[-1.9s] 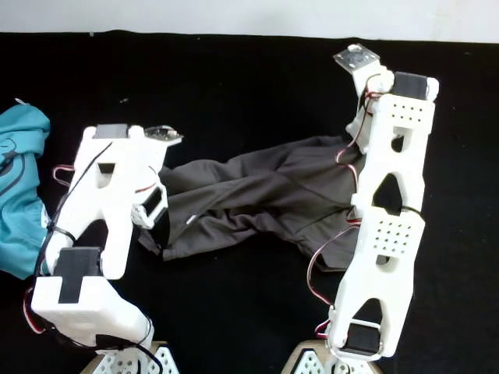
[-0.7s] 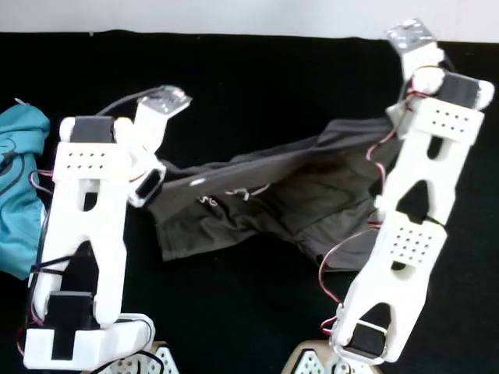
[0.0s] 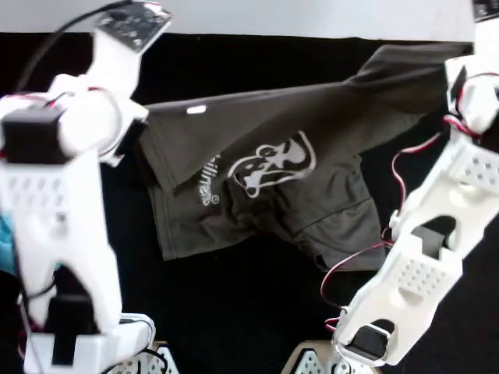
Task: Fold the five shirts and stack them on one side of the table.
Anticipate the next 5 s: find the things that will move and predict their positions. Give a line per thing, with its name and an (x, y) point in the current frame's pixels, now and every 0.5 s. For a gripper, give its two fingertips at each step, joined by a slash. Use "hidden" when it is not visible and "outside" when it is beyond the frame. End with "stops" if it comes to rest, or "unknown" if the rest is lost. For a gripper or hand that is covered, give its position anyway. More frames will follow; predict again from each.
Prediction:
dark gray T-shirt: (285, 160) (285, 160) (300, 175) (285, 157) (253, 132) (243, 136) (239, 170) (253, 185) (267, 196) stops
left gripper: (127, 129)/(133, 131) (37, 121)/(45, 122) (14, 134)/(23, 135) (78, 97)/(86, 98) (80, 59)/(87, 61) (92, 66)/(98, 68) (117, 108)/(122, 109) (134, 148)/(140, 150) (139, 200)/(144, 203) (138, 215)/(144, 217) (129, 222)/(143, 228)
right gripper: (455, 87)/(461, 90) (491, 66)/(497, 69) outside (487, 31)/(495, 34) (424, 27)/(431, 29) (386, 39)/(393, 41) (352, 100)/(359, 101) (384, 125)/(390, 127) (396, 161)/(402, 164) (384, 194)/(390, 197) (374, 222)/(383, 224)

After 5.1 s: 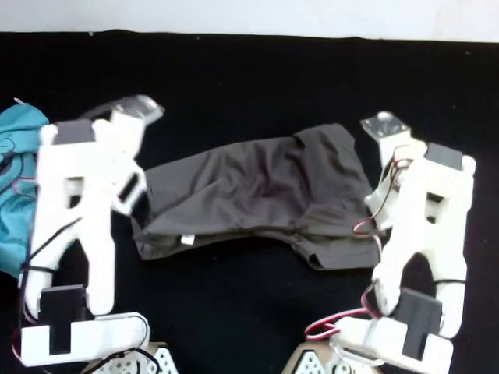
dark gray T-shirt: (268, 199) (267, 199) (261, 197) (249, 191) (249, 191) (249, 191) (249, 191) (249, 191) (249, 190) (249, 187) (246, 185)
left gripper: (121, 217)/(143, 227) (122, 186)/(140, 193) (127, 173)/(133, 174) (107, 156)/(116, 158) (114, 169)/(134, 175) (116, 170)/(127, 173) (122, 174)/(139, 178) (126, 180)/(151, 187) (125, 178)/(146, 180) (125, 170)/(135, 171) (115, 162)/(129, 162)
right gripper: (373, 223)/(386, 224) (357, 198)/(372, 196) (333, 181)/(347, 178) (337, 161)/(351, 159) (329, 159)/(343, 158) (323, 161)/(338, 159) (321, 161)/(336, 159) (322, 166)/(336, 164) stops

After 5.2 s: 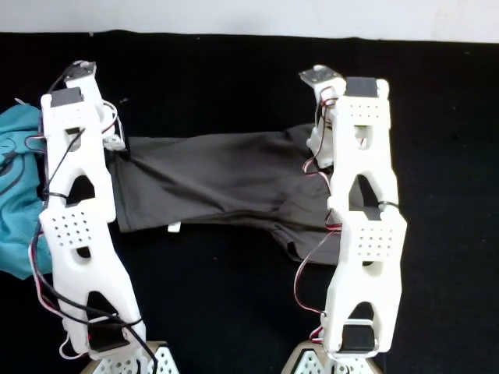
left gripper: (111, 158)/(127, 159) (97, 146)/(111, 145) (125, 153)/(143, 152) (107, 151)/(123, 150) (102, 153)/(123, 153) (116, 207)/(141, 211) (107, 204)/(129, 202) stops
right gripper: (321, 169)/(335, 167) (315, 146)/(328, 144) (327, 153)/(341, 152) (348, 142)/(360, 143) (348, 151)/(361, 152) (303, 181)/(316, 177) (295, 215)/(308, 211) (291, 224)/(305, 218) (284, 238)/(297, 231) (301, 237)/(315, 231) (302, 248)/(317, 242)

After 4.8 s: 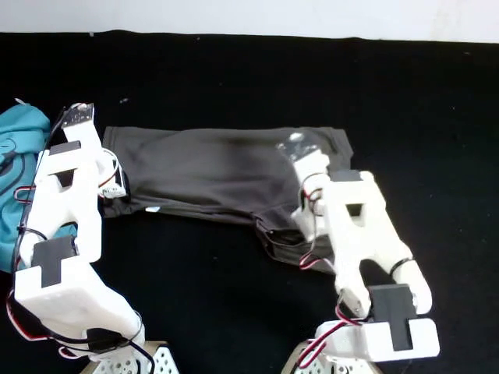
dark gray T-shirt: (238, 182) (238, 182) (238, 182) (237, 181) (233, 176) (224, 168) (222, 168) (222, 168) (222, 168) (221, 169) (234, 169)
left gripper: (106, 204)/(128, 202) (106, 204)/(128, 202) (106, 204)/(128, 202) (106, 204)/(128, 202) (106, 204)/(128, 202) (106, 204)/(128, 202) (106, 204)/(128, 202) (87, 166)/(117, 155) (100, 173)/(129, 166) (103, 165)/(118, 161) (140, 150)/(146, 149)
right gripper: (307, 243)/(321, 238) (295, 256)/(310, 249) (277, 261)/(294, 252) (286, 252)/(292, 249) (305, 214)/(311, 211) (307, 176)/(313, 174) (328, 151)/(336, 150) (334, 146)/(350, 146) (346, 166)/(363, 167) (363, 214)/(379, 217) (374, 261)/(388, 266)

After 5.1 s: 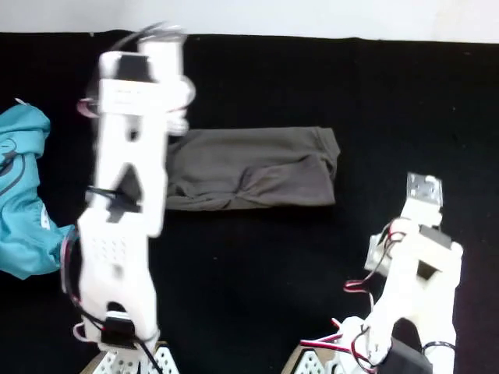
dark gray T-shirt: (243, 168) (279, 166) (284, 165) (287, 166) (287, 166) (288, 166) (289, 167) (290, 168) (290, 168) (290, 168) (300, 164)
left gripper: (167, 142)/(173, 142) (301, 161)/(306, 164) (299, 158)/(315, 166) (282, 161)/(293, 165) (307, 191)/(312, 194) (312, 181)/(317, 184) (293, 171)/(299, 174) (275, 162)/(281, 164) (248, 163)/(254, 165) (181, 148)/(187, 149) (125, 182)/(131, 182)
right gripper: (373, 270)/(387, 275) (370, 284)/(383, 289) (370, 284)/(383, 289) (370, 284)/(383, 289) (370, 284)/(383, 289) (370, 284)/(383, 289) (370, 284)/(383, 289) (370, 284)/(383, 289) (378, 270)/(392, 276) (368, 219)/(387, 224) (343, 171)/(364, 173)

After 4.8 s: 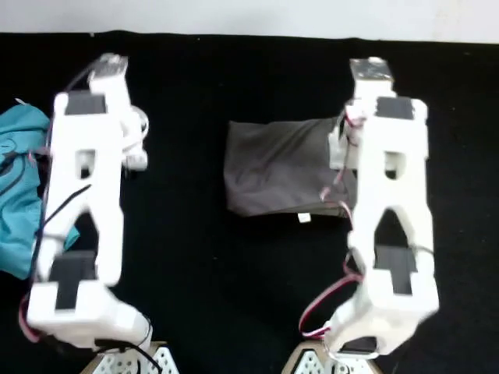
dark gray T-shirt: (290, 168) (314, 158) (338, 148) (363, 139) (399, 136) stops
royal blue T-shirt: hidden hidden hidden hidden hidden hidden hidden hidden hidden (125, 87) (211, 182)
left gripper: (128, 175)/(134, 175) (120, 194)/(126, 194) (111, 214)/(117, 213) (103, 234)/(109, 232) (103, 234)/(109, 232) (97, 222)/(104, 221) outside outside outside (50, 38)/(70, 40) (93, 138)/(115, 137)
right gripper: (337, 175)/(359, 176) (353, 167)/(370, 168) (370, 159)/(381, 160) (386, 151)/(392, 153) (422, 153)/(428, 155) (438, 143)/(453, 149) (451, 134)/(466, 141) (401, 188)/(419, 191) (369, 233)/(388, 234) (375, 256)/(394, 258) (383, 256)/(402, 259)

